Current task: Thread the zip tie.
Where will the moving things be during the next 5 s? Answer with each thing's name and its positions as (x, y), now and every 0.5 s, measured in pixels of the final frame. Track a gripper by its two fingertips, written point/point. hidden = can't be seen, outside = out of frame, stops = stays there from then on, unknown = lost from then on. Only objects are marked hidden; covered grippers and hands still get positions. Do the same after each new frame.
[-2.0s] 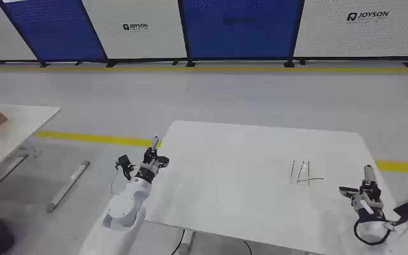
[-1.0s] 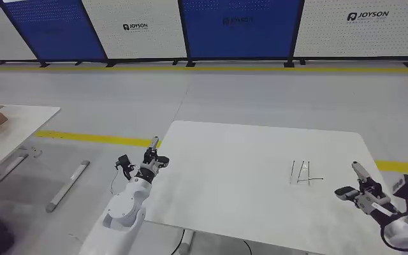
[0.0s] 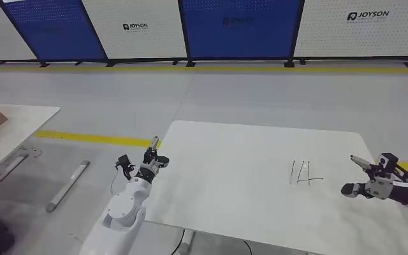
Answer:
robot's right gripper: (352, 156)/(341, 190) (345, 159)/(340, 189) (336, 165)/(342, 187) (328, 166)/(329, 184) (330, 168)/(335, 187) (325, 166)/(331, 184) (317, 165)/(324, 184) (314, 161)/(324, 181) (314, 166)/(322, 183) (315, 170)/(321, 183) (317, 173)/(320, 180)

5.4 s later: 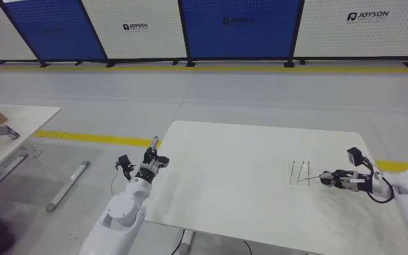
black zip tie: (310, 178) (298, 173) (285, 167) (273, 161) (269, 159) (265, 157) (259, 156) (251, 159) (249, 166) (252, 169) (247, 167)
robot's left gripper: (164, 157)/(156, 136) (164, 157)/(156, 136) (164, 157)/(156, 136) (164, 157)/(156, 136) (164, 157)/(156, 136) (185, 169)/(176, 143) (201, 171)/(193, 144) (218, 177)/(210, 155) (218, 177)/(211, 155) (218, 177)/(211, 155) (229, 184)/(226, 166)
robot's right gripper: (319, 176)/(319, 177) (324, 170)/(324, 170) (317, 177)/(317, 177) (284, 160)/(284, 160) (272, 155)/(272, 155) (272, 155)/(272, 155) (272, 155)/(272, 155) (253, 162)/(253, 162) (252, 162)/(252, 162) (263, 172)/(263, 172) (253, 166)/(253, 166)

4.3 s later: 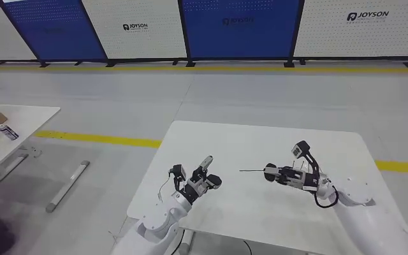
black zip tie: (254, 170) (249, 168) (245, 166) (242, 168) stops
robot's left gripper: (218, 177)/(211, 155) (219, 177)/(213, 157) (233, 186)/(230, 169) (244, 179)/(246, 163) (242, 174)/(245, 159) (244, 170)/(247, 154) (241, 166)/(243, 154) (245, 162)/(245, 162) (243, 168)/(246, 160) (246, 165)/(246, 165) (245, 165)/(245, 165)
robot's right gripper: (263, 170)/(263, 170) (260, 169)/(260, 169) (253, 166)/(253, 166) (250, 168)/(250, 168) (250, 168)/(250, 168) stops

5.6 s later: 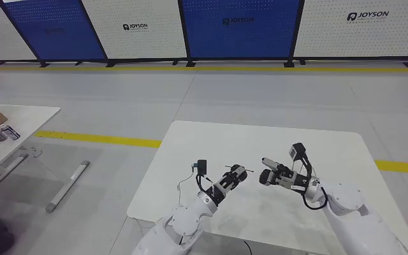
black zip tie: (240, 168) (237, 166) (234, 163) (225, 160) (219, 163) (217, 164) (221, 164) (226, 167) (228, 170) (229, 167) (231, 167)
robot's left gripper: (244, 166)/(244, 166) (242, 163)/(242, 163) (240, 161)/(240, 161) (232, 158)/(232, 158) (224, 161)/(224, 161) (222, 160)/(222, 160) (224, 160)/(224, 160) (233, 165)/(233, 165) (234, 168)/(234, 168) (234, 167)/(234, 167) (235, 164)/(235, 164)

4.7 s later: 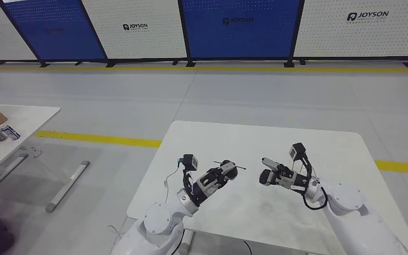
black zip tie: (229, 165) (232, 169) (235, 168) (237, 170) (239, 170) (235, 169) stops
robot's left gripper: (235, 162)/(235, 162) (238, 167)/(238, 166) (240, 165)/(240, 164) (240, 169)/(240, 169) (247, 168)/(247, 168) (241, 169)/(241, 169) stops
robot's right gripper: (263, 159)/(259, 176) (263, 159)/(259, 176) (263, 159)/(259, 176) (263, 159)/(259, 176) (263, 159)/(259, 176) (263, 159)/(259, 176) (256, 164)/(259, 178) (278, 170)/(296, 185) (292, 165)/(313, 178) (300, 162)/(328, 166) (292, 160)/(319, 164)

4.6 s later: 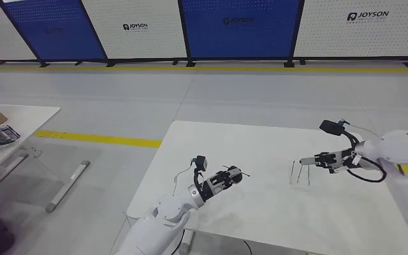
robot's right gripper: (300, 162)/(328, 166) (291, 158)/(318, 163) (289, 158)/(317, 164) (291, 154)/(320, 163) (291, 160)/(316, 166) (294, 165)/(311, 170) (294, 167)/(309, 172) (294, 168)/(307, 172) (293, 169)/(305, 172) stops

